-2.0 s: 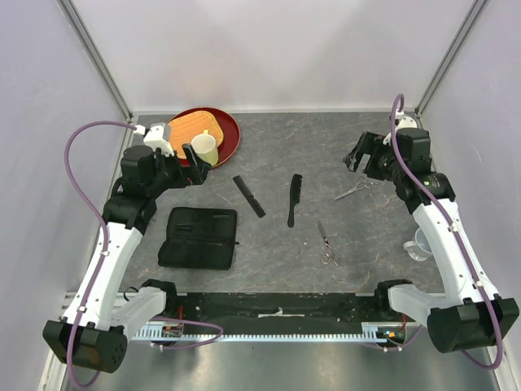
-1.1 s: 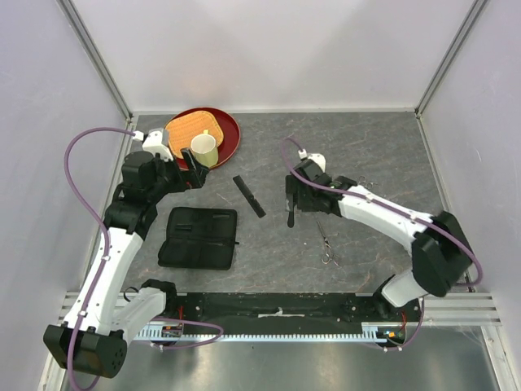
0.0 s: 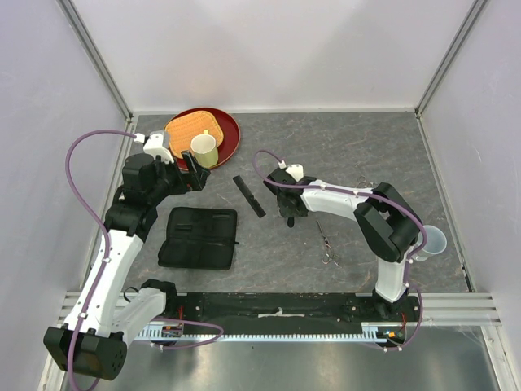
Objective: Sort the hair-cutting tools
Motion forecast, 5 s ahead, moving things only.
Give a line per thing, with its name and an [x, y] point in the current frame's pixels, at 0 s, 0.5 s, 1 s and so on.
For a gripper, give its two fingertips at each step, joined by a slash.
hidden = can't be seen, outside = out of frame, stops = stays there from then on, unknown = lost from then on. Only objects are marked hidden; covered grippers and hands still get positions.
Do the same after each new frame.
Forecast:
black comb with handle: [294, 200] [294, 200] [294, 200] [295, 200] [295, 199] [296, 197] [293, 190] [279, 181] [271, 187] [264, 187] [250, 182]
robot's left gripper: [183, 173]/[208, 170] [183, 173]/[208, 170] [183, 173]/[208, 170] [183, 173]/[207, 170] [182, 173]/[207, 170] [182, 173]/[207, 170] [194, 176]/[217, 176] [233, 185]/[247, 183] [257, 186]/[271, 181] [273, 177]/[273, 177] [261, 171]/[261, 171]
robot's right gripper: [287, 213]/[299, 213] [287, 213]/[299, 213] [288, 213]/[298, 213] [291, 213]/[295, 213] [292, 212]/[295, 212] [294, 210]/[297, 209] [292, 203]/[295, 203] [280, 197]/[283, 197] [274, 202]/[276, 202] [272, 205]/[273, 204] [269, 209]/[286, 205]

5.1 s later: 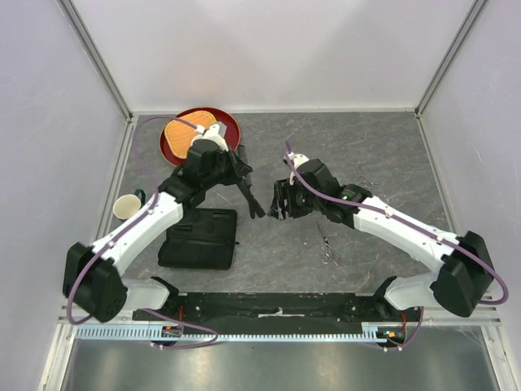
black comb with handle: [247, 181] [224, 184] [212, 186] [214, 187] [216, 187] [218, 187] [228, 192] [231, 194] [226, 203] [222, 214] [223, 224]
straight black comb: [249, 196] [249, 196] [249, 196] [249, 196] [251, 193] [270, 181] [281, 187] stops
open black tool case: [199, 238] [199, 238] [196, 238] [209, 234] [229, 226] [253, 214] [256, 215] stops
robot's left gripper: [250, 168]/[250, 168] [214, 173]/[214, 173] [206, 177]/[207, 177] [206, 177]/[206, 177] [207, 177]/[207, 177] [211, 177]/[211, 177] [224, 183]/[224, 183] [227, 185]/[227, 185] [216, 191]/[216, 191] [205, 206]/[205, 206] [207, 210]/[207, 210]
robot's right gripper: [269, 213]/[284, 209] [242, 237]/[256, 234] [228, 224]/[233, 224] [236, 222]/[236, 222] [264, 210]/[264, 210] [285, 193]/[285, 193] [287, 210]/[301, 207] [284, 188]/[302, 182] [274, 233]/[275, 233] stops

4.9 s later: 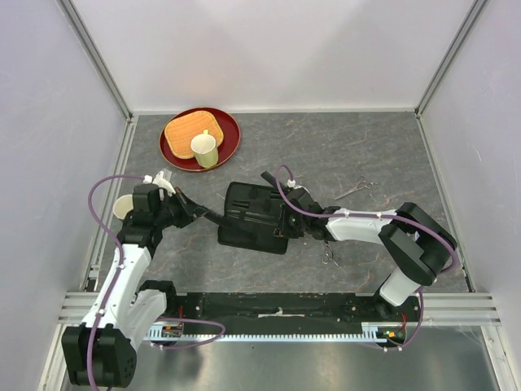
black comb with handle: [223, 222] [222, 230] [222, 236] [230, 237] [238, 238] [245, 238] stops
robot's left gripper: [207, 210]/[207, 210] [209, 213]/[209, 213] [210, 231]/[210, 230] [220, 228]/[220, 228] [228, 233]/[228, 233] [235, 231]/[235, 231] [235, 230]/[235, 230] [227, 229]/[227, 229] [228, 232]/[233, 229] [207, 223]/[227, 215] [204, 213]/[224, 204]
robot's right gripper: [276, 234]/[276, 234] [273, 233]/[273, 233] [270, 232]/[270, 232] [269, 231]/[269, 231] [269, 230]/[269, 231] [269, 230]/[269, 230] [269, 230]/[270, 230] [269, 230]/[270, 230] [267, 230]/[270, 230] [265, 229]/[270, 229] [283, 221]/[296, 221]

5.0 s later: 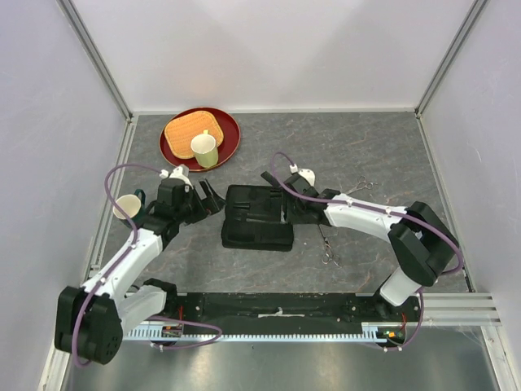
black comb with handle: [247, 236] [247, 235] [245, 239] [242, 246] stops
straight black comb: [282, 188] [282, 188] [282, 188] [282, 188] [282, 188] [282, 188] [283, 188] [285, 186] [293, 185] stops
robot's left gripper: [204, 211]/[224, 202] [213, 216]/[230, 207] [224, 223]/[235, 216] [214, 234]/[228, 224] [197, 208]/[219, 197] [201, 200]/[223, 191] stops
robot's right gripper: [284, 218]/[299, 218] [291, 214]/[301, 214] [286, 219]/[292, 218] [281, 224]/[293, 223] [290, 176]/[308, 173] [292, 195]/[305, 185] [290, 202]/[302, 192] [293, 196]/[301, 191] [300, 197]/[309, 194] stops

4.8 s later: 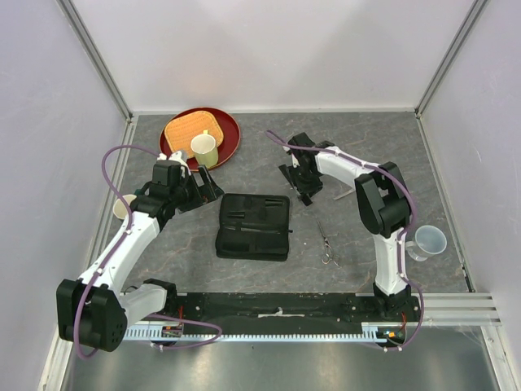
straight black comb: [296, 185] [297, 185] [298, 185] [297, 183] [296, 179] [284, 184] [262, 194] [241, 205] [232, 210] [229, 208] [228, 203]
robot's left gripper: [201, 201]/[222, 192] [201, 201]/[222, 192] [201, 201]/[223, 193] [201, 201]/[223, 193] [202, 201]/[223, 193] [206, 202]/[227, 193] [217, 199]/[235, 193] [221, 211]/[236, 201] [229, 207]/[234, 203] [233, 204]/[233, 204] [228, 182]/[228, 182]
robot's right gripper: [301, 199]/[310, 196] [302, 199]/[308, 197] [301, 199]/[308, 197] [302, 199]/[308, 196] [301, 195]/[308, 193] [297, 186]/[304, 184] [275, 205]/[282, 203] [251, 225]/[256, 223] [242, 229]/[247, 227] [236, 234]/[250, 229] [240, 212]/[260, 209]

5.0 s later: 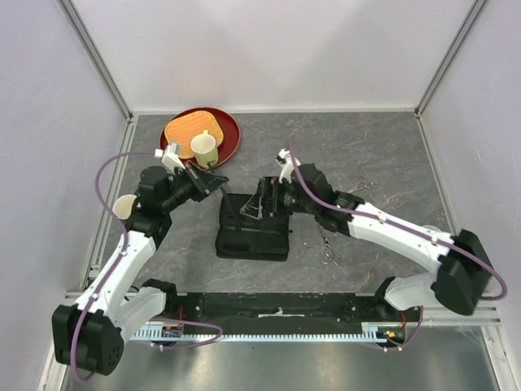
straight black comb: [228, 203] [230, 150] [228, 134] [226, 132] [227, 133] [230, 134] [231, 135] [270, 156] [274, 207] [275, 229] [274, 233]
robot's left gripper: [227, 178]/[227, 178] [230, 131]/[230, 131] [225, 117]/[225, 117] [225, 117]/[225, 117] [225, 118]/[225, 118] [227, 119]/[227, 119] [227, 126]/[229, 118] [216, 170]/[232, 159] [218, 212]/[236, 202] [220, 222]/[234, 214] [218, 230]/[232, 223]
robot's right gripper: [242, 211]/[262, 208] [244, 178]/[253, 181] [246, 151]/[251, 153] [242, 149]/[244, 151] [247, 143]/[248, 145] [243, 148]/[244, 149] [244, 148]/[244, 148] [275, 166]/[275, 166] [291, 225]/[291, 225] [293, 232]/[293, 232] [296, 241]/[296, 241]

